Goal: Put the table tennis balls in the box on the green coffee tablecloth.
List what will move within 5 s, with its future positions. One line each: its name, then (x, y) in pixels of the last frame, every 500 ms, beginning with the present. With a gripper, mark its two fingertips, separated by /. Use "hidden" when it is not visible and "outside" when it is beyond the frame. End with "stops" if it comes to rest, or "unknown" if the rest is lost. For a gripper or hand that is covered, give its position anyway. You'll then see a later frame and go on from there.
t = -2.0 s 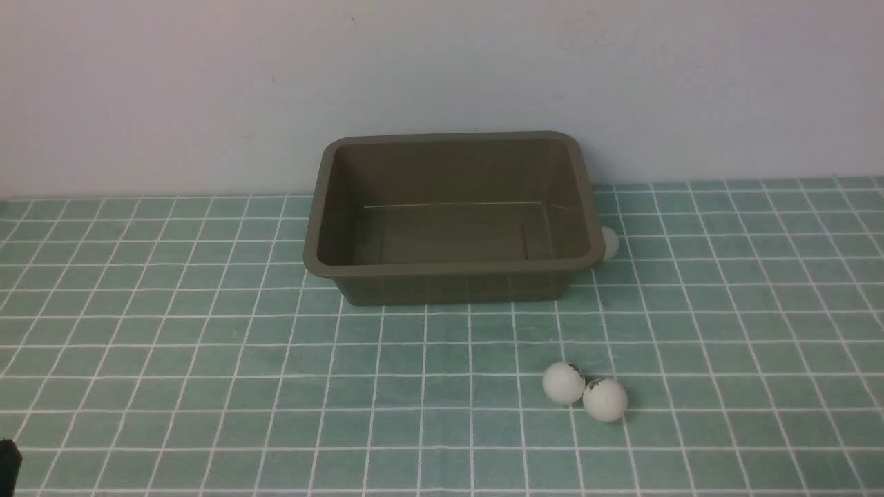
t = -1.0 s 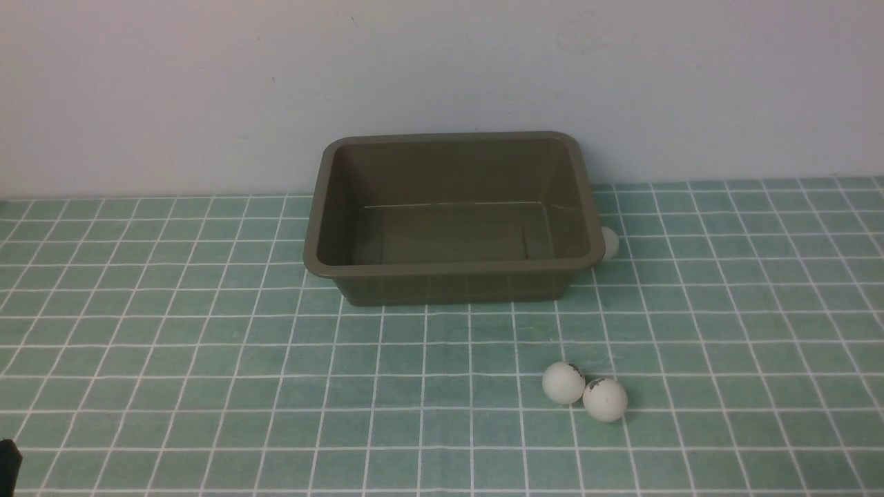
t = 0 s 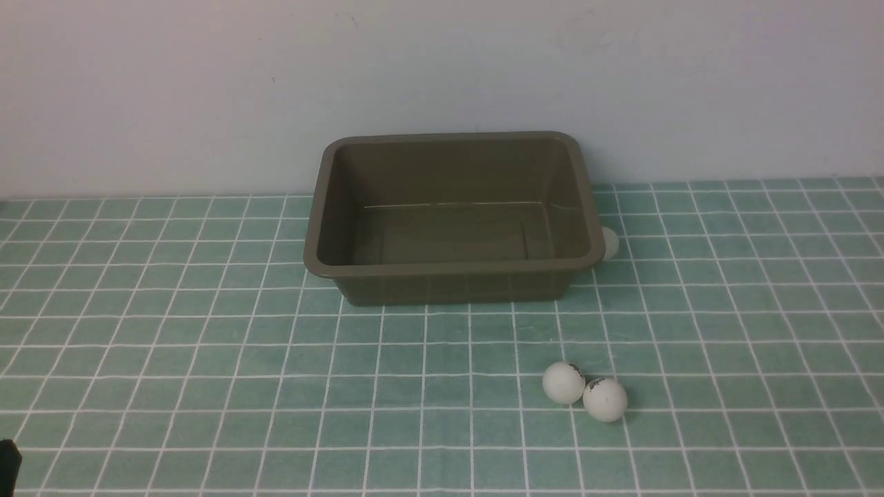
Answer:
robot's right gripper: outside outside outside outside (789, 306)/(789, 306) outside (879, 355)/(880, 355) (707, 334)/(707, 334) (612, 341)/(612, 340) (561, 357)/(599, 325) (558, 384)/(604, 343)

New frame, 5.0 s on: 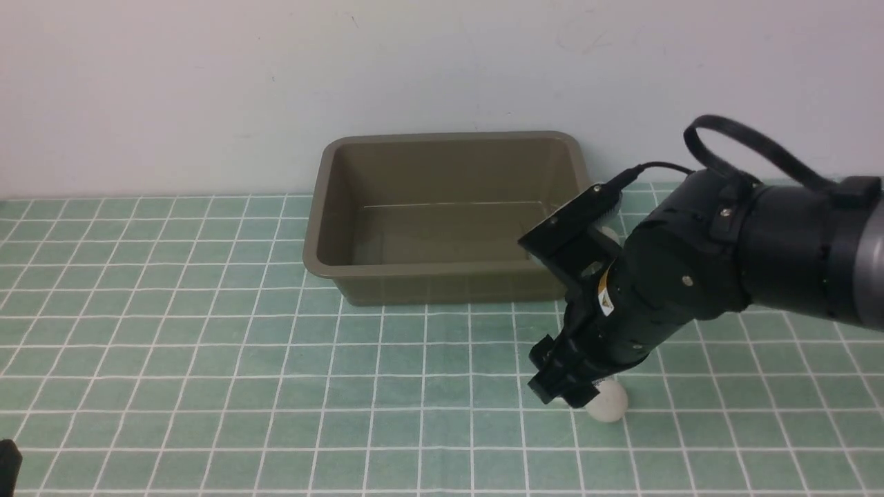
white table tennis ball: hidden hidden hidden (567, 382) hidden hidden hidden (475, 264) (482, 272) (493, 273) (495, 273)
robot's right gripper: (558, 384)/(604, 343) (546, 372)/(591, 335) (536, 378)/(579, 343) (548, 395)/(581, 363) (541, 392)/(568, 367) (405, 287)/(433, 267) (441, 202)/(470, 183) (452, 238)/(488, 218) (511, 150)/(555, 123) (600, 214)/(651, 186) (597, 369)/(641, 342)

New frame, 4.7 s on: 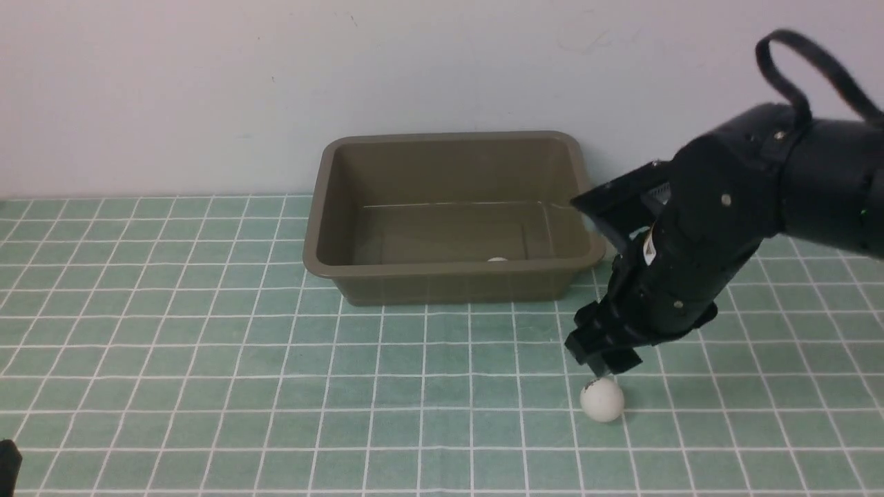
white table tennis ball: (497, 273) (492, 273) (487, 272) (485, 272) (485, 272) (476, 274) hidden hidden hidden hidden hidden
white table tennis ball: (602, 400) (608, 406) (614, 411) (572, 332) hidden (525, 258) (530, 227) (535, 200) stops
robot's right gripper: (609, 334)/(657, 307) (584, 384)/(626, 358) (588, 414)/(621, 393) (561, 366)/(594, 348) (495, 166)/(527, 146) (489, 238)/(523, 213) (535, 169)/(568, 132) (632, 136)/(666, 100) (680, 161)/(695, 131) (655, 251)/(653, 216) (623, 219)/(630, 186)

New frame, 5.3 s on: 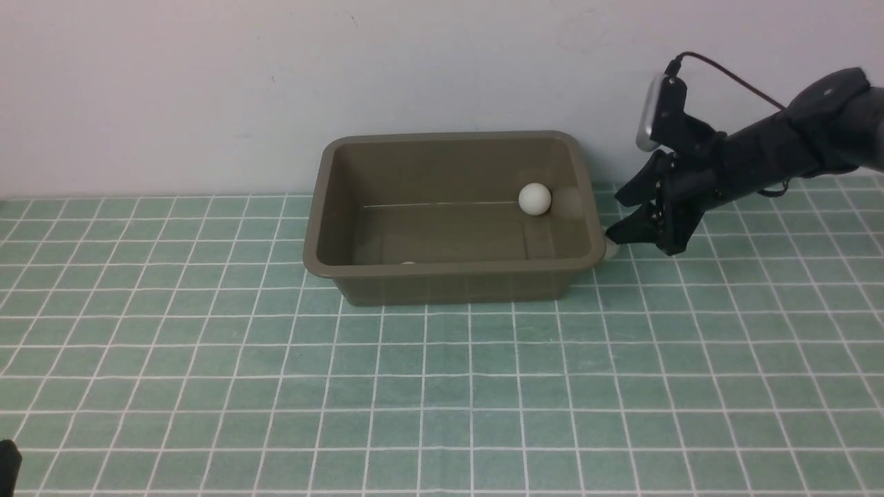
white table tennis ball: (602, 243) (599, 243) hidden hidden (543, 148) (504, 199) (485, 235) (474, 237) (465, 231) (460, 231) (458, 232)
robot's right gripper: (611, 235)/(618, 203) (600, 243)/(609, 212) (586, 255)/(596, 228) (634, 226)/(646, 203) (538, 158)/(553, 133) (472, 217)/(493, 196) (464, 154)/(480, 135) (723, 53)/(723, 52) outside outside outside

